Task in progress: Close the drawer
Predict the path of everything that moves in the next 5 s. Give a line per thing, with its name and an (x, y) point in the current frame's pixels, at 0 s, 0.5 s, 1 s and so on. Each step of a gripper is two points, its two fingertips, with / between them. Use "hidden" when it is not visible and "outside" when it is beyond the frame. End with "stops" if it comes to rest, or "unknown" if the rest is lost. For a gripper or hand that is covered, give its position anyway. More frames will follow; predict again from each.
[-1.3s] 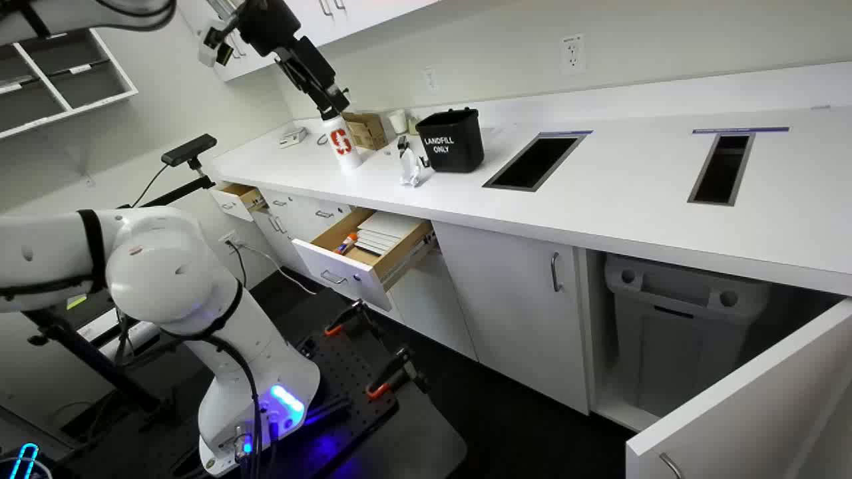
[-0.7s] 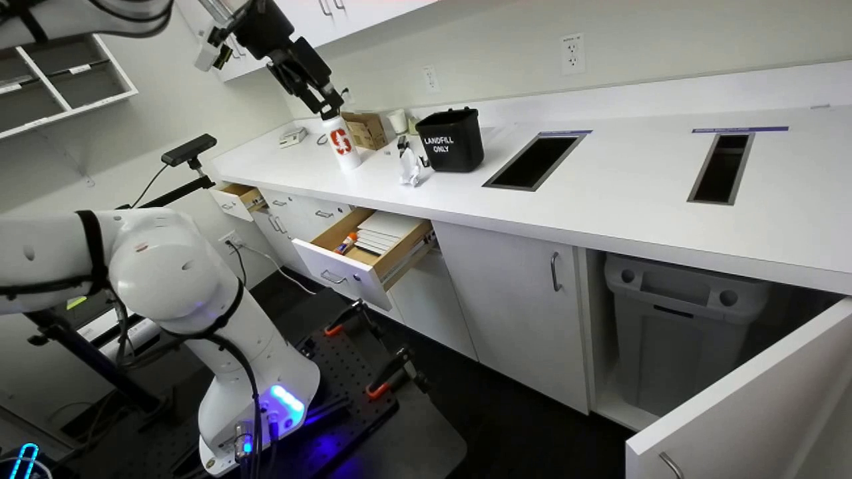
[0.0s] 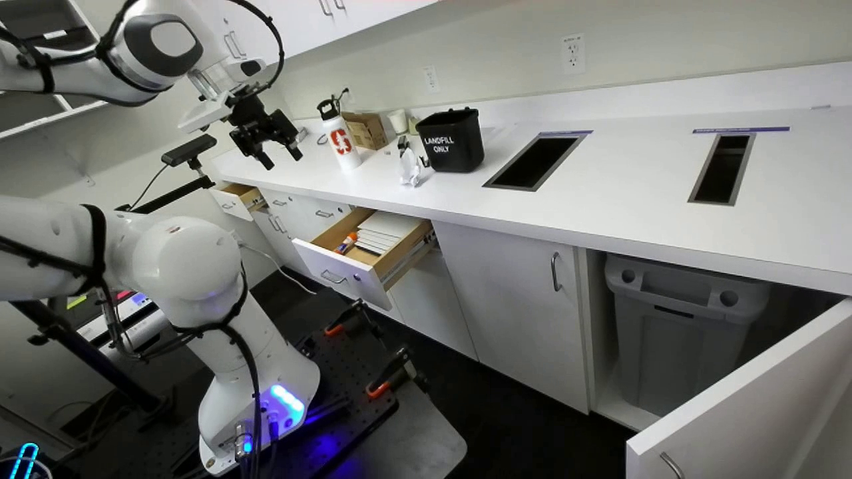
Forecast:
gripper: (299, 159)/(273, 168) (292, 174)/(264, 184) (291, 181)/(262, 194) (280, 217)/(253, 236) (281, 223)/(256, 244) (281, 235)/(260, 258) (282, 252)/(264, 276) (285, 258)/(278, 272) (291, 266)/(291, 267) (292, 269)/(292, 269) (320, 271)/(320, 271)

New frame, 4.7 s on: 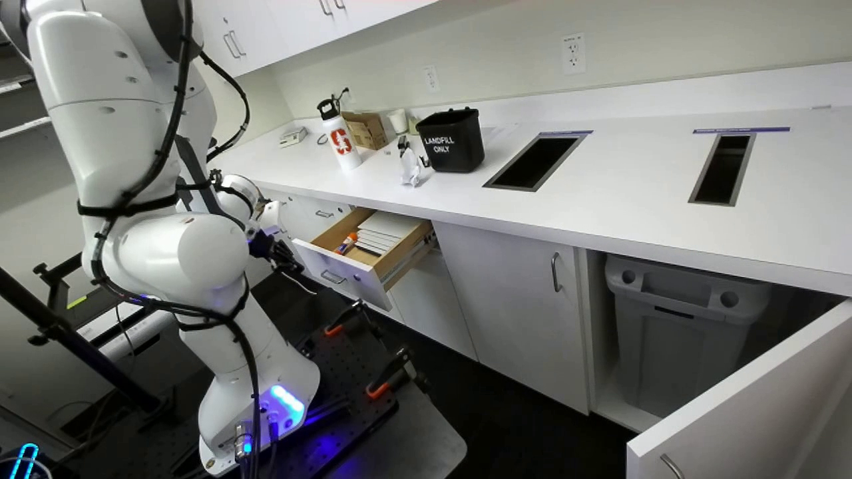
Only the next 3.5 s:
white wooden drawer: (366, 254) (366, 254) (374, 248) (381, 241) (385, 238) (392, 232) stops
gripper: (301, 270)/(301, 270) (330, 270)/(330, 270) (340, 260)/(340, 260) (354, 242)/(354, 242) (357, 239)/(357, 239) (370, 231)/(370, 231) (376, 224)/(376, 224) (351, 188)/(351, 188)

